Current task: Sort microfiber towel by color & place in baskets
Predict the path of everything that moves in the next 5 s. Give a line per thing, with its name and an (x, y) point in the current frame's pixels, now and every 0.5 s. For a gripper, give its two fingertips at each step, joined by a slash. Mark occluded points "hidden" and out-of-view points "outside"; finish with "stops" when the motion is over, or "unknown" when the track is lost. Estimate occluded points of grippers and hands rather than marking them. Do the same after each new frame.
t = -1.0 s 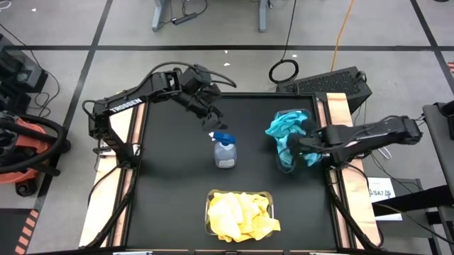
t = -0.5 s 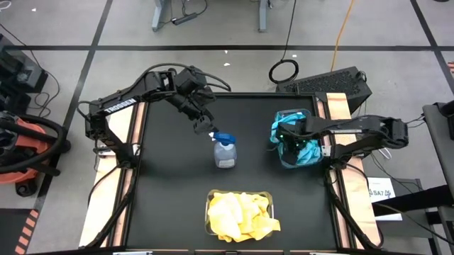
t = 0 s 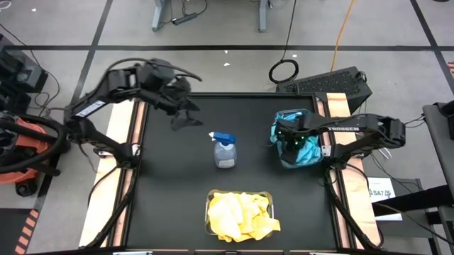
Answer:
robot's left gripper: (199, 110)/(202, 123) (172, 96)/(176, 111) (144, 92)/(152, 107) (141, 103)/(149, 115) (164, 120)/(170, 129) (175, 126)/(181, 133) (178, 134)/(184, 142) stops
robot's right gripper: (290, 153)/(292, 150) (290, 145)/(295, 136) (308, 133)/(309, 121) (340, 132)/(338, 120) (326, 142)/(325, 133) (305, 142)/(304, 133) (286, 143)/(287, 138) (285, 140)/(286, 134) stops

